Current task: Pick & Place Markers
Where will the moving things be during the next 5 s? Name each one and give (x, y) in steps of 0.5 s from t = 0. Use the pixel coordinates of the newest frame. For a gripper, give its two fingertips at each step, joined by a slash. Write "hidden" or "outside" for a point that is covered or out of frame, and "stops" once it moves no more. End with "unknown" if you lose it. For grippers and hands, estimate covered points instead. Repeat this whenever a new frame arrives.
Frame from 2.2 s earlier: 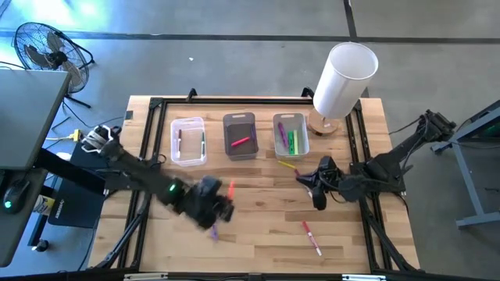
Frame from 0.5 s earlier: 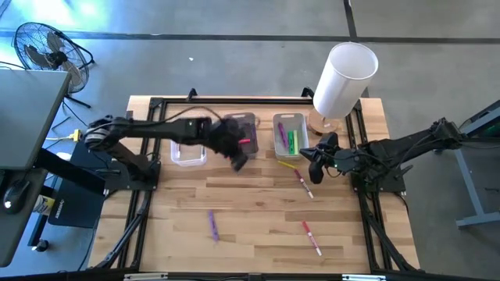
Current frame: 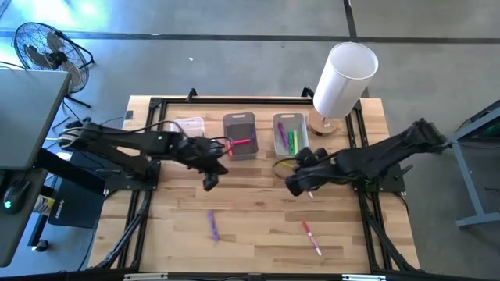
white marker with maroon cap: (304, 183) (304, 183) (304, 183) (305, 183) (298, 183) (278, 161) (270, 150) (270, 147) stops
robot's left gripper: (228, 172)/(228, 172) (221, 174)/(221, 174) (221, 174)/(221, 174) (221, 174)/(221, 174) (224, 168)/(224, 169) (256, 158)/(257, 167) (266, 145)/(267, 155) (271, 139)/(272, 148) (273, 137)/(274, 146) (273, 132)/(274, 139) (273, 138)/(273, 140)
robot's right gripper: (293, 170)/(293, 170) (309, 184)/(309, 184) (303, 188)/(309, 185) (307, 190)/(308, 189) (303, 189)/(303, 189) (274, 163)/(275, 162) (271, 158)/(271, 158) (270, 152)/(270, 152) stops

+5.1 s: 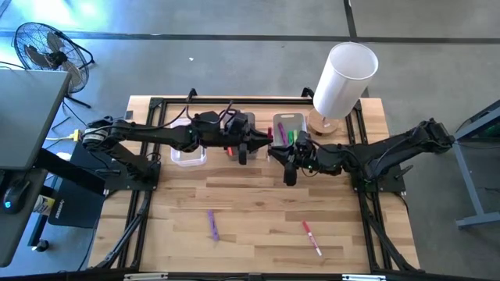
white marker with maroon cap: (269, 144) (249, 139) (229, 141) (209, 144) (188, 146) (183, 145) stops
robot's left gripper: (273, 138)/(273, 140) (250, 128)/(251, 129) (192, 119)/(194, 120) (184, 139)/(187, 139) (191, 129)/(196, 130) (206, 134)/(206, 134) (212, 168)/(212, 169) (206, 172)/(206, 172) (205, 178)/(205, 178) stops
robot's right gripper: (269, 151)/(270, 149) (272, 154)/(275, 149) (272, 157)/(276, 152) (272, 157)/(276, 152) (272, 157)/(276, 152) (273, 156)/(276, 151) (273, 159)/(273, 158) (275, 174)/(275, 174) (297, 220)/(298, 220) (306, 238)/(314, 235) (309, 242)/(314, 240)

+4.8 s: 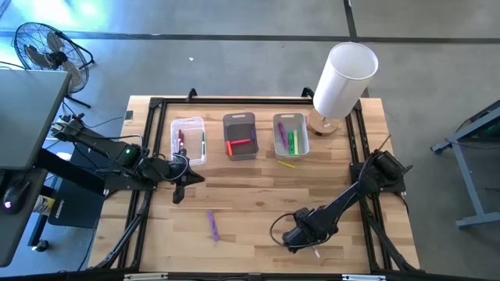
white marker with pink cap: (310, 240) (304, 241) (273, 183) (241, 159) (238, 158) (227, 172) (217, 184) (215, 186) (214, 186) (214, 186) hidden
robot's left gripper: (204, 180)/(204, 180) (205, 181)/(205, 181) (216, 167)/(216, 168) (231, 150)/(234, 160) (237, 148)/(239, 158) (237, 150)/(239, 160) (224, 159)/(224, 170) (209, 177)/(202, 185) (214, 183)/(207, 189) (213, 187)/(208, 191) (209, 190)/(208, 191)
robot's right gripper: (307, 242)/(315, 239) (301, 235)/(303, 234) (273, 184)/(274, 183) (243, 163)/(243, 162) (241, 156)/(241, 156) (242, 158)/(242, 158) (262, 170)/(262, 170) (264, 166)/(264, 166) (263, 170)/(263, 170) stops

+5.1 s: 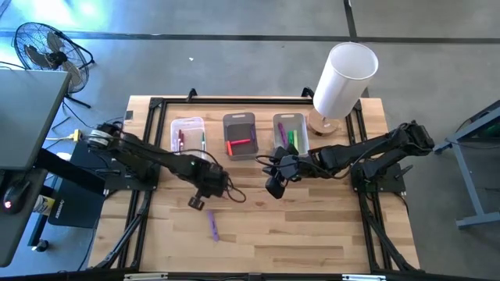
white marker with pink cap: hidden (215, 162) (200, 130) (195, 135) (200, 143) stops
robot's left gripper: (214, 192)/(213, 193) (225, 176)/(224, 177) (203, 128)/(203, 129) (190, 137)/(192, 137) (192, 136)/(199, 138) (196, 148)/(196, 148) (192, 162)/(192, 162) (192, 164)/(192, 165) (190, 171)/(190, 171) (180, 173)/(180, 173) (186, 173)/(186, 173)
robot's right gripper: (264, 171)/(264, 171) (263, 170)/(263, 170) (263, 169)/(263, 169) (264, 167)/(264, 167) (264, 167)/(264, 167) (263, 166)/(263, 166) (259, 162)/(259, 162) (264, 181)/(264, 181) (232, 205)/(232, 205) (226, 216)/(226, 216) (257, 216)/(257, 216)

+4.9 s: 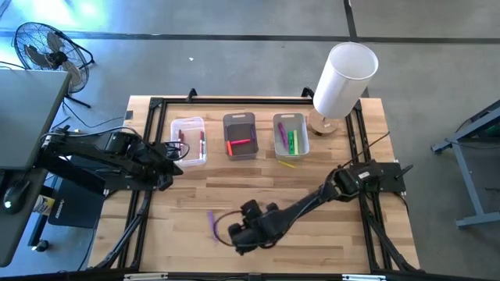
robot's left gripper: (182, 173)/(182, 173) (205, 175)/(205, 175) (210, 190)/(210, 190) (207, 208)/(208, 208) (205, 217)/(209, 218) (208, 217)/(211, 218) (206, 218)/(210, 219) (203, 219)/(207, 219) (199, 220)/(203, 221) (194, 224)/(198, 226) (194, 220)/(203, 225)
robot's right gripper: (250, 218)/(250, 218) (283, 203)/(283, 203) (304, 186)/(304, 186) (308, 188)/(308, 188) stops

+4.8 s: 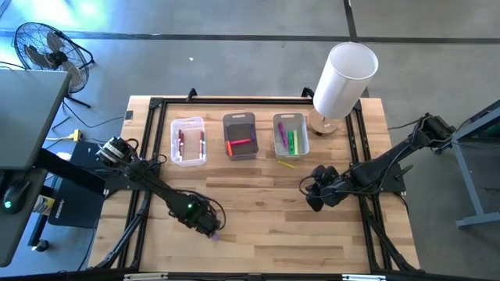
purple highlighter: (212, 226) (212, 226) (215, 226) (219, 225) (257, 191) (284, 174) (299, 171) (306, 170) (302, 169) (283, 158) hidden
robot's left gripper: (192, 223)/(199, 227) (198, 221)/(208, 224) (205, 220)/(215, 220) (215, 218)/(218, 218) (264, 183)/(266, 185) (297, 161)/(299, 163) (301, 161)/(303, 164) (307, 166)/(310, 169) (290, 154)/(300, 165) (252, 157)/(258, 168) (221, 159)/(226, 169)
robot's right gripper: (306, 190)/(306, 190) (306, 190)/(306, 190) (307, 193)/(307, 193) (306, 192)/(306, 192) (296, 198)/(297, 196) (296, 192)/(294, 183) (298, 187)/(295, 177) (294, 182)/(293, 180) (292, 175)/(292, 173) (275, 152)/(276, 150) (281, 138)/(285, 137)

